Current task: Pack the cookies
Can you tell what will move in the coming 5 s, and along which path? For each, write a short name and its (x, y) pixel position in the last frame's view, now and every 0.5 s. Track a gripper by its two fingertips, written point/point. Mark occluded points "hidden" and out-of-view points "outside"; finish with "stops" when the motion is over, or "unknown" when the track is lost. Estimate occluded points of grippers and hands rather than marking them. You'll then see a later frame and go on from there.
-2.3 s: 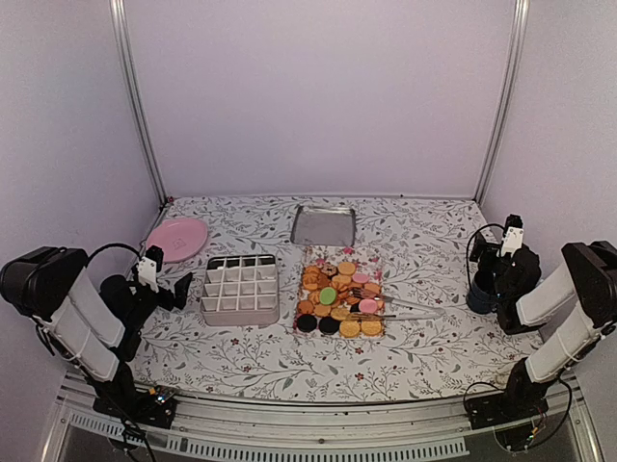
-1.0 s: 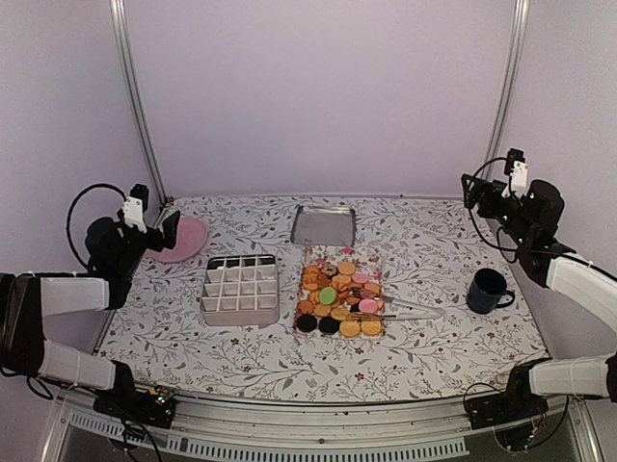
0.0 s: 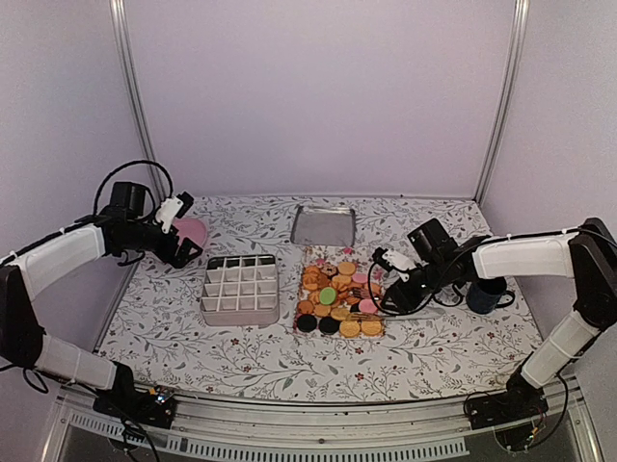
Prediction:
white-handled metal tongs: (396, 308) (393, 311) (384, 301) (349, 288) (307, 281) (292, 283) (287, 290) (285, 290) (282, 267) (281, 213) (286, 196)
robot's left gripper: (178, 233)/(201, 252) (192, 239)/(213, 262) (203, 244)/(219, 272) (228, 225)/(230, 264) (247, 264)/(243, 298) (244, 261)/(241, 291) (243, 264)/(239, 302) (242, 289)/(241, 290) (244, 281)/(244, 281) (235, 235)/(235, 235) (236, 223)/(236, 223)
robot's right gripper: (382, 305)/(393, 293) (390, 304)/(392, 303) (388, 300)/(388, 300) (349, 272)/(349, 272) (299, 273)/(299, 273) (286, 275)/(286, 274) (285, 280)/(285, 280) (278, 277)/(279, 276) (277, 270)/(301, 234) (351, 216)/(366, 195) (332, 217)/(335, 198)

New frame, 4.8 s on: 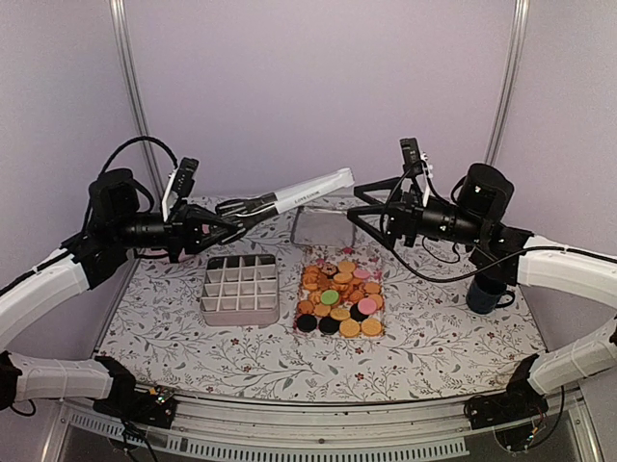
white-handled metal tongs: (285, 198) (287, 194) (286, 191) (284, 187) (286, 189) (287, 193) (287, 193) (287, 194) (286, 197) (300, 215) (332, 227)
robot's left gripper: (236, 226)/(236, 226) (237, 222)/(237, 222) (237, 221)/(237, 221) (239, 218)/(239, 218) (239, 219)/(239, 219) (238, 222)/(238, 222) (238, 223)/(238, 223) (239, 226)/(239, 226) (236, 224)/(236, 225) (232, 223)/(232, 234) (211, 238)/(220, 245)
robot's right gripper: (349, 214)/(355, 192) (306, 218)/(313, 200) (294, 196)/(303, 179) (290, 182)/(296, 169) (298, 194)/(299, 178) (315, 187)/(313, 173) (304, 192)/(301, 180) (299, 190)/(295, 181) (295, 190)/(293, 184) (304, 199)/(307, 194) (329, 203)/(336, 198)

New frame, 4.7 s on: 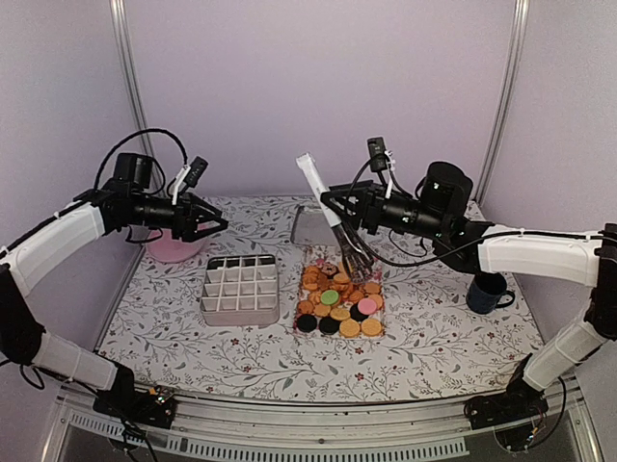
white-handled metal tongs: (335, 220) (328, 233) (310, 225) (298, 238) (289, 252) (290, 265) (292, 264) (295, 263) (298, 257) (306, 241) (322, 233)
robot's left gripper: (220, 215)/(226, 225) (214, 241)/(222, 248) (236, 217)/(244, 224) (276, 208)/(286, 214) (284, 214)/(296, 223) (292, 234)/(302, 249) (287, 236)/(298, 253) (287, 228)/(298, 246) (256, 215)/(273, 230) (210, 255)/(228, 272) (199, 269)/(217, 289)
robot's right gripper: (322, 197)/(328, 192) (324, 213)/(332, 208) (307, 205)/(317, 201) (293, 217)/(304, 212) (286, 234)/(297, 228) (285, 248)/(297, 241) (286, 257)/(300, 249) (288, 263)/(301, 256) (291, 255)/(301, 250) (294, 240)/(304, 235) (321, 223)/(332, 218)

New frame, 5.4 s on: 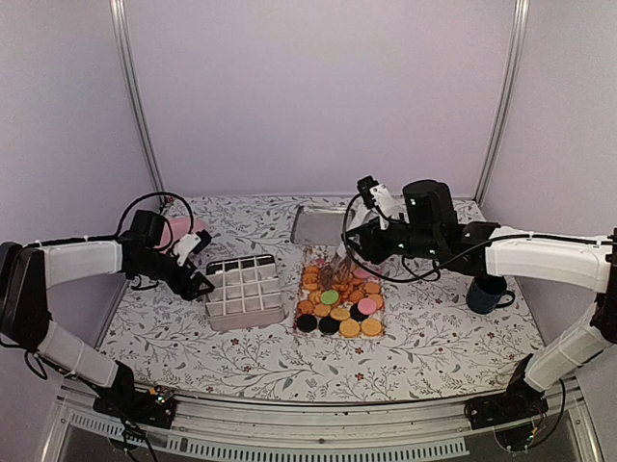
white-handled metal tongs: (347, 244) (360, 248) (358, 249) (353, 248) (350, 244) (348, 240) (344, 241) (341, 243) (332, 227) (300, 203) (267, 211)
pink divided cookie tin: (245, 293) (245, 293) (247, 292) (251, 291) (252, 291) (252, 291) (252, 291) (252, 291) (252, 291) (256, 290) (257, 290)
orange-brown cookie: (324, 281) (324, 281) (324, 281) (324, 281) (324, 281) (324, 281) (324, 281) (324, 280) (318, 267) (286, 239) (252, 244)
robot's left gripper: (195, 270)/(212, 288) (177, 258)/(198, 272) (173, 268)/(194, 279) (195, 266)/(215, 280) (194, 259)/(213, 274) (190, 259)/(208, 274) (190, 260)/(209, 276) (190, 261)/(208, 277) (196, 265)/(214, 280) (207, 264)/(225, 279) (201, 270)/(218, 281)
robot's right gripper: (342, 237)/(354, 231) (354, 241)/(365, 235) (352, 242)/(363, 236) (346, 241)/(356, 235) (345, 239)/(352, 235) (343, 228)/(349, 224) (336, 234)/(345, 229) (336, 239)/(341, 236) (333, 212)/(339, 208) (299, 198)/(304, 194) (250, 204)/(256, 200)

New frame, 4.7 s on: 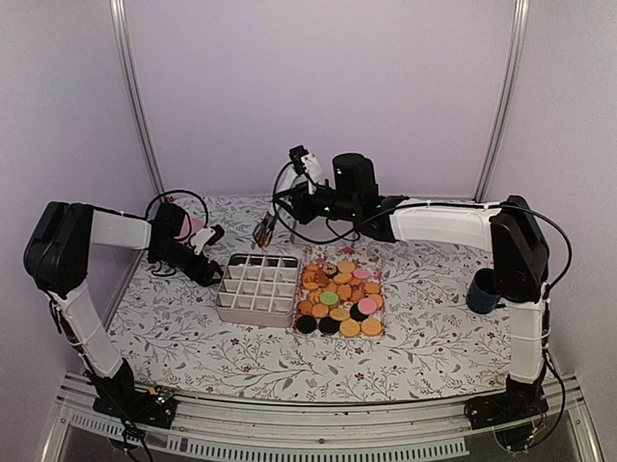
white-handled metal tongs: (279, 205) (256, 216) (250, 221) (251, 224) (252, 226) (251, 223) (295, 202) (338, 223) (375, 241) (387, 251) (389, 255)
pink divided cookie tin: (257, 290) (257, 290) (257, 290) (257, 290) (257, 290) (257, 290) (257, 290) (263, 290) (272, 292) stops
floral tray of assorted cookies: (339, 292) (339, 292) (339, 292) (339, 292) (339, 292) (339, 292) (339, 292) (345, 292) (354, 293) stops
orange-brown cookie: (263, 238) (241, 249) (236, 254) (238, 257) (239, 258) (238, 259) (238, 260) (243, 260) (249, 263) stops
round orange cookie: (344, 291) (344, 291) (344, 291) (344, 291) (344, 291) (344, 291) (344, 291) (350, 291) (358, 292) stops
robot's left gripper: (206, 266)/(223, 279) (202, 275)/(218, 286) (201, 277)/(217, 288) (202, 276)/(217, 287) (202, 276)/(217, 286) (202, 276)/(218, 286) (203, 269)/(219, 278) (212, 272)/(227, 282) (219, 283)/(233, 295) (210, 281)/(224, 294) (207, 277)/(221, 290)
robot's right gripper: (273, 198)/(279, 195) (246, 214)/(251, 210) (244, 214)/(249, 210) (243, 220)/(248, 215) (245, 223)/(251, 219) (243, 218)/(249, 212) (284, 195)/(291, 190) (338, 230)/(346, 225) (370, 232)/(379, 228) (380, 244)/(390, 240) (379, 247)/(389, 243)

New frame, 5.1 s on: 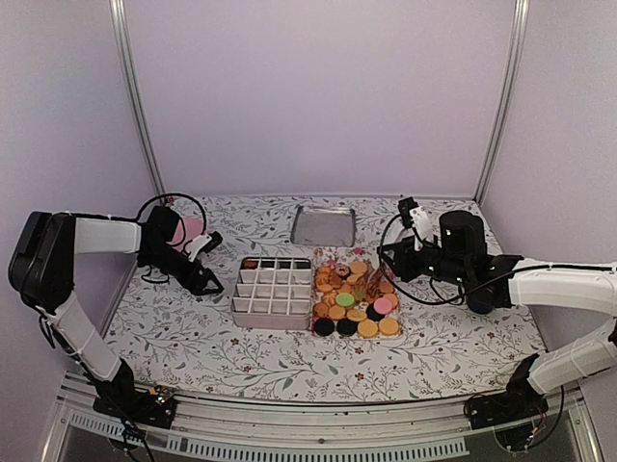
white-handled metal tongs: (389, 256) (385, 257) (380, 256) (348, 211) (291, 212) (279, 225) (280, 225) (288, 214) (344, 228) (351, 251) (341, 266)
round orange cookie: (360, 293) (360, 291) (356, 290) (324, 242) (276, 242) (268, 256) (269, 259) (267, 265) stops
robot's right gripper: (379, 249)/(389, 245) (377, 251)/(384, 248) (371, 251)/(378, 248) (357, 201)/(364, 198) (282, 202)/(288, 198) (274, 217)/(280, 213) (272, 219)/(280, 213) (281, 206)/(290, 200) (342, 226)/(351, 220) (346, 243)/(356, 237) (337, 257)/(349, 249)

